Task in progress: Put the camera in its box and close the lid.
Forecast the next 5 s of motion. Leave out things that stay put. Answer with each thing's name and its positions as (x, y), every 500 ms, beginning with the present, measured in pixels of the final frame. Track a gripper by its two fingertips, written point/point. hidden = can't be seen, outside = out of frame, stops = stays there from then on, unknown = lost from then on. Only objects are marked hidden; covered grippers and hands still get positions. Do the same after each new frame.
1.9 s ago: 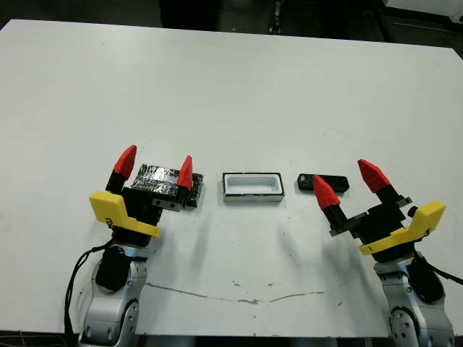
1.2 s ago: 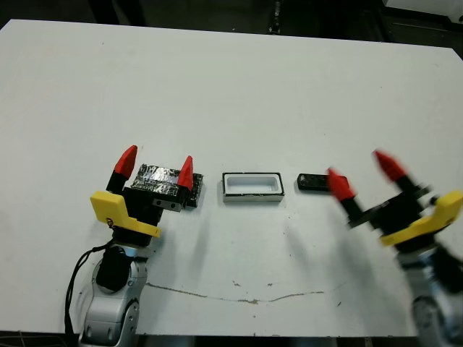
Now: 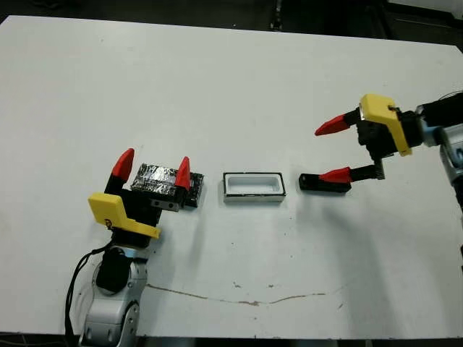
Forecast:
small black camera: (324, 183) (324, 183) (324, 183) (324, 182) (325, 179) (316, 154) (283, 131) (255, 155) (254, 166) (255, 173) (258, 176)
right gripper: (318, 177)/(315, 134) (309, 189)/(304, 147) (308, 193)/(304, 158) (307, 194)/(304, 168) (306, 187)/(305, 167) (296, 157)/(298, 141) (264, 130)/(269, 112) (236, 154)/(240, 137) (235, 166)/(239, 149) (236, 174)/(239, 157) (239, 179)/(242, 162)

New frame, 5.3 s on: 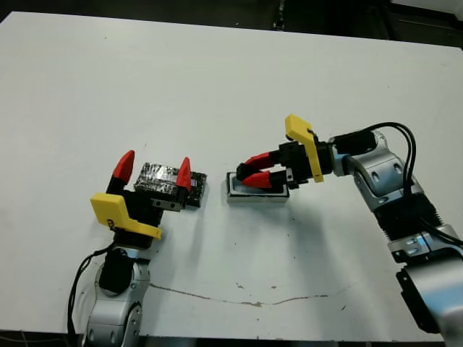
glossy black box lid: (168, 186) (168, 186) (168, 186) (168, 186) (168, 186) (168, 186) (168, 186) (168, 186) (168, 186) (170, 181) (174, 171)
left gripper: (133, 150)/(187, 157) (134, 150)/(188, 157) (133, 150)/(188, 157) (142, 138)/(178, 162) (154, 123)/(167, 168) (165, 122)/(162, 179) (174, 145)/(165, 196) (179, 159)/(166, 206) (176, 162)/(166, 206) (176, 161)/(171, 201) (176, 154)/(180, 187)
right gripper: (242, 182)/(243, 165) (250, 194)/(249, 171) (259, 193)/(258, 151) (281, 190)/(283, 159) (306, 189)/(313, 174) (322, 188)/(330, 184) (323, 187)/(329, 184) stops

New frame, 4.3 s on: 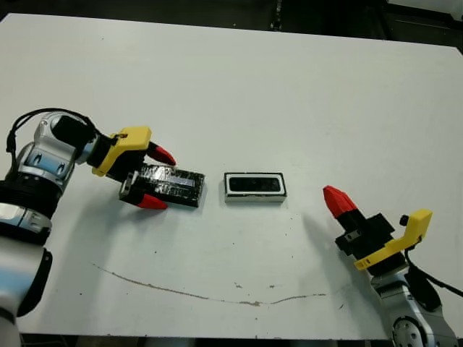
glossy black box lid: (168, 186) (173, 175) (177, 164) (194, 170) (211, 176) (226, 181) (233, 181) (241, 182) (245, 183) (249, 184) (252, 184)
left gripper: (176, 164)/(168, 207) (176, 157)/(177, 193) (176, 150)/(185, 179) (192, 157)/(203, 184) (209, 163)/(220, 190) (223, 168)/(235, 195) (231, 168)/(241, 196) (239, 168)/(249, 197) (244, 169)/(252, 199) (248, 169)/(255, 201) (251, 168)/(258, 200)
right gripper: (323, 188)/(328, 186) (323, 189)/(327, 186) (322, 189)/(326, 187) (321, 190)/(326, 187) (321, 190)/(325, 187) (320, 190)/(325, 188) (320, 191)/(325, 189) (321, 191)/(325, 188) (325, 189)/(330, 187) (331, 186)/(336, 183) (340, 181)/(345, 179)

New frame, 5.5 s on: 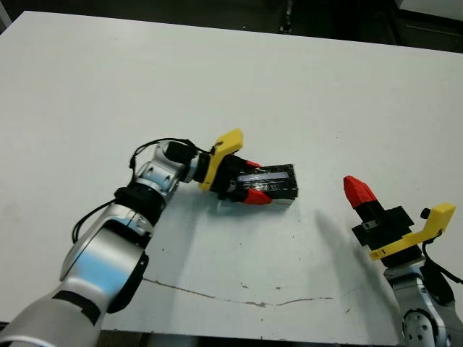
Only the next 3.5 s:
glossy black box lid: (265, 183) (267, 183) (268, 186) (268, 188) (266, 188) (259, 186) (255, 186) (255, 186)
left gripper: (264, 168)/(272, 200) (266, 168)/(274, 200) (272, 170)/(274, 209) (274, 172)/(274, 217) (261, 171)/(264, 217) (204, 163)/(213, 205) (171, 141)/(191, 171) (158, 116)/(190, 133)
right gripper: (344, 178)/(349, 175) (352, 177)/(357, 174) (355, 176)/(360, 174) (356, 178)/(361, 175) (356, 179)/(361, 176) (355, 178)/(360, 176) (353, 178)/(358, 175) (351, 177)/(356, 175)

